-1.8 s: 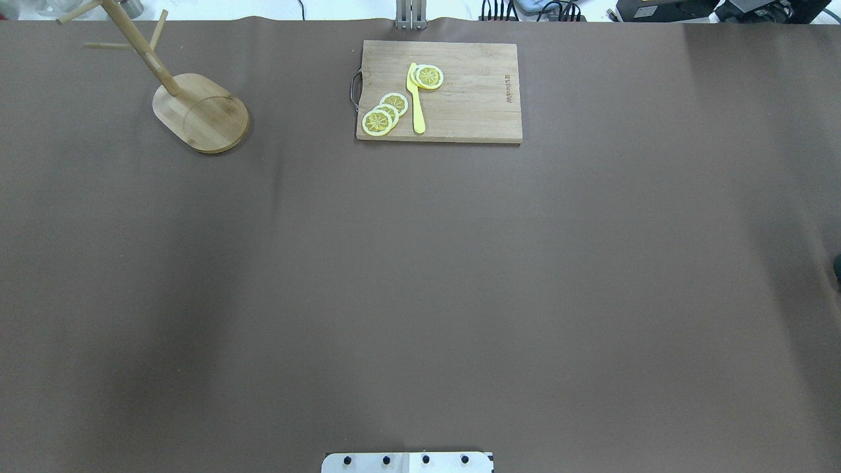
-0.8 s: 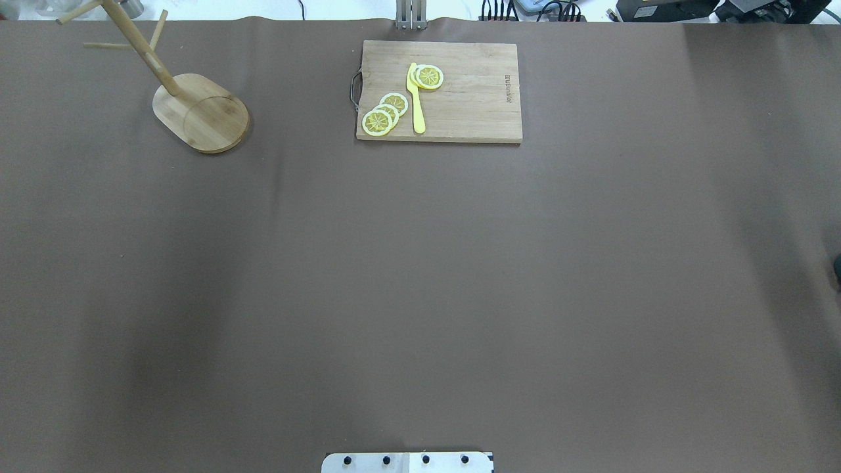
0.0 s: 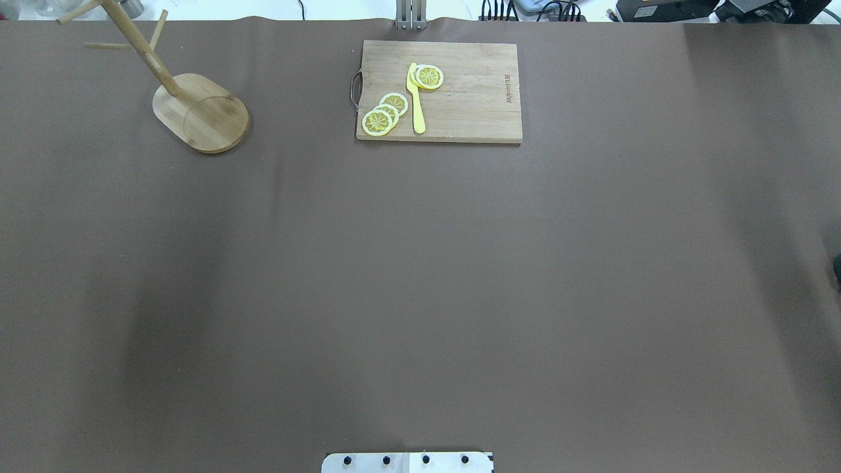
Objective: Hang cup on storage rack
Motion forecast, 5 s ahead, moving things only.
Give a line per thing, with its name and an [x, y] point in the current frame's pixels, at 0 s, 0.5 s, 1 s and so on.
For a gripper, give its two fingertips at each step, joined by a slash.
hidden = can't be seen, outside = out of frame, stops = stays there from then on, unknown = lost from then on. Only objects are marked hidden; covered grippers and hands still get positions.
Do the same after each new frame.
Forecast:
blue cup with yellow interior: [840, 268] [840, 268] [840, 268] [840, 268] [840, 268] [840, 268] [840, 268] [840, 268] [840, 268] [840, 266] [838, 216]

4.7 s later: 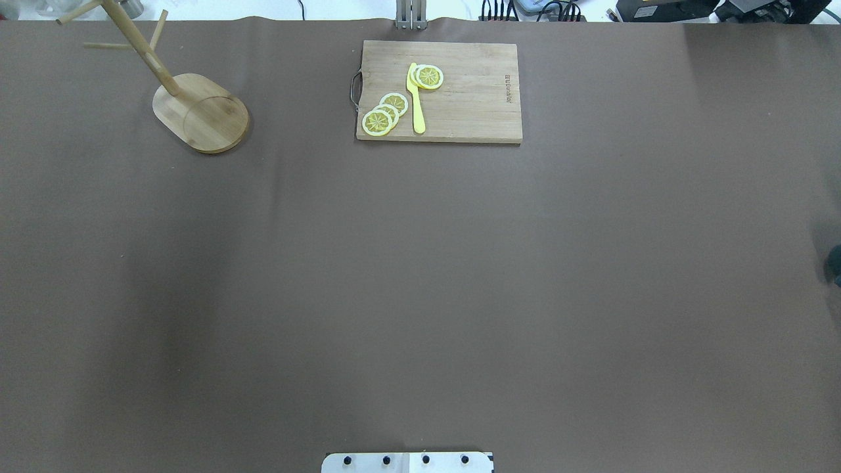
blue cup with yellow interior: [840, 263] [821, 191] [721, 117] [558, 128] [469, 182] [424, 224] [418, 248] stops
robot's left gripper: outside outside outside outside outside outside outside outside outside [25, 102]/[61, 119] [149, 127]/[181, 145]
robot's right gripper: outside outside [752, 103]/[755, 104] [590, 122]/[592, 123] [496, 182]/[498, 183] [447, 229]/[449, 230] [436, 247]/[438, 248] [434, 245]/[438, 246] [425, 195]/[471, 213] [520, 135]/[575, 145] [637, 114]/[693, 112]

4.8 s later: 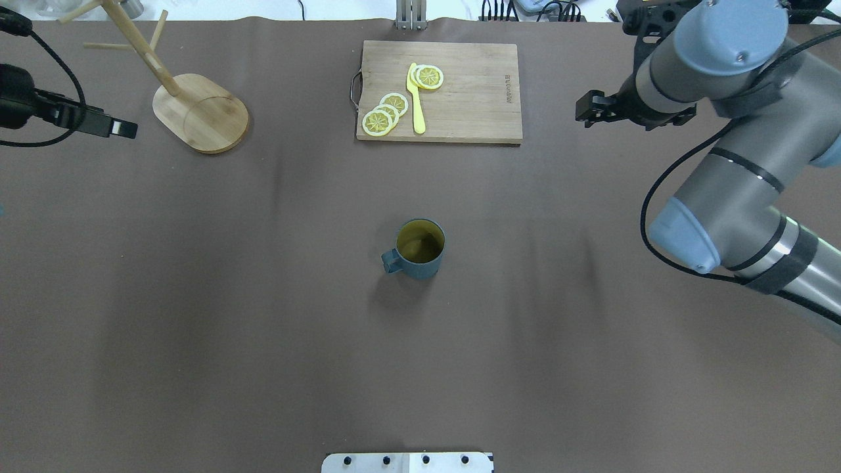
blue cup with yellow interior: [418, 248] [418, 248] [418, 248] [418, 248] [418, 248] [418, 248] [418, 248] [417, 249] [416, 249] [412, 225] [407, 202]
robot's left gripper: [107, 117]/[138, 133] [217, 158]/[250, 181] [287, 213]/[317, 241] [337, 258]/[364, 290] [374, 260]/[396, 288] [385, 257]/[405, 284] [381, 243]/[398, 264] [380, 241]/[397, 262] [383, 245]/[396, 262] [392, 250]/[398, 257] [383, 226]/[390, 230]
robot's right gripper: [593, 120]/[649, 122] [709, 110]/[765, 103] outside outside outside stops

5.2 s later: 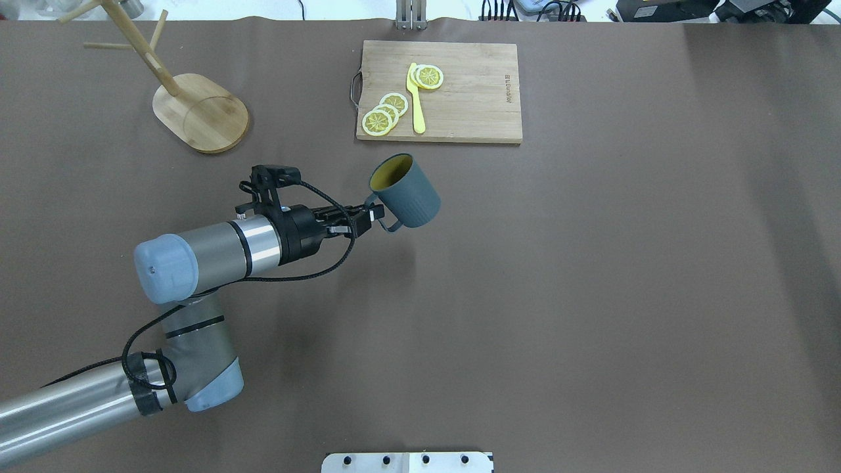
blue cup with yellow interior: [405, 192] [383, 140] [334, 72] [281, 1] hidden hidden [179, 0] [167, 2] [155, 4] stops
robot's left gripper: [375, 207]/[382, 208] [351, 148]/[355, 142] [319, 82]/[318, 71] [266, 11]/outside outside outside [177, 9]/outside [159, 20]/[152, 8] [146, 26]/[138, 14] [145, 30]/[137, 18] [152, 54]/[117, 0]

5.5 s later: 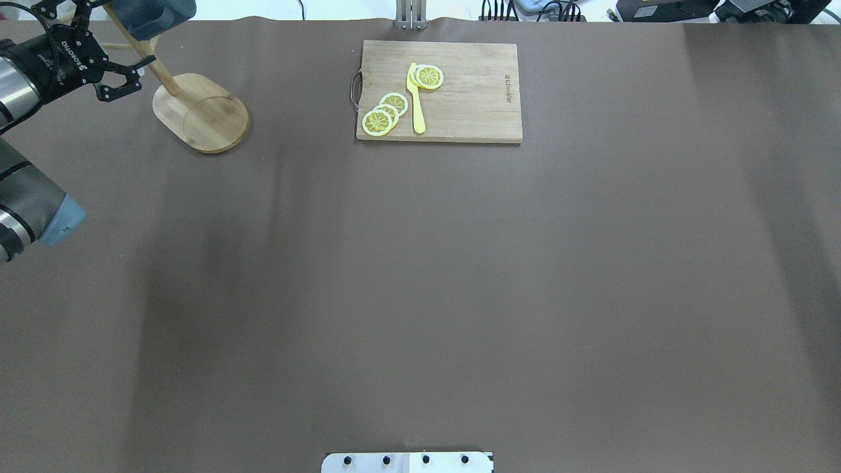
robot's left gripper: [153, 54]/outside [144, 62]/[105, 5] [141, 107]/[116, 52] [136, 145]/[135, 116] [79, 123]/[95, 130] [19, 87]/[56, 118] outside outside outside outside outside

